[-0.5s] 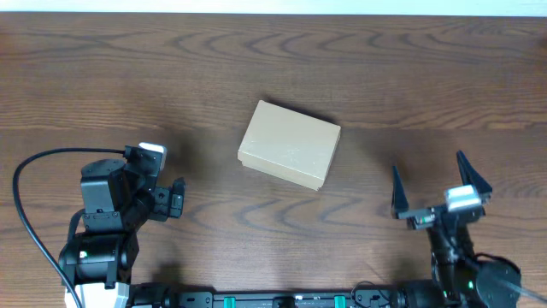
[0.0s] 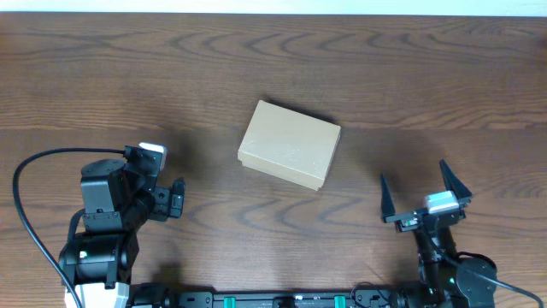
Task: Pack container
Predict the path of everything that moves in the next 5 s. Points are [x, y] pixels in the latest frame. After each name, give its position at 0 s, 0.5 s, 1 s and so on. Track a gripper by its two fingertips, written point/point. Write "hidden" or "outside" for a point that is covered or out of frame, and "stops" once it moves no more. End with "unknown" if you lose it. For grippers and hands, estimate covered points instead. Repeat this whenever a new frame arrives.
robot's left gripper: [136, 170]/[181, 180] [136, 170]/[181, 180] [136, 170]/[181, 180] [136, 170]/[181, 180] [136, 170]/[181, 180] [125, 134]/[174, 146] [84, 125]/[148, 130] [106, 162]/[159, 161] [124, 169]/[171, 167] [130, 175]/[174, 173] [129, 175]/[174, 173]
robot's right gripper: [384, 175]/[438, 162] [375, 176]/[423, 165] stops

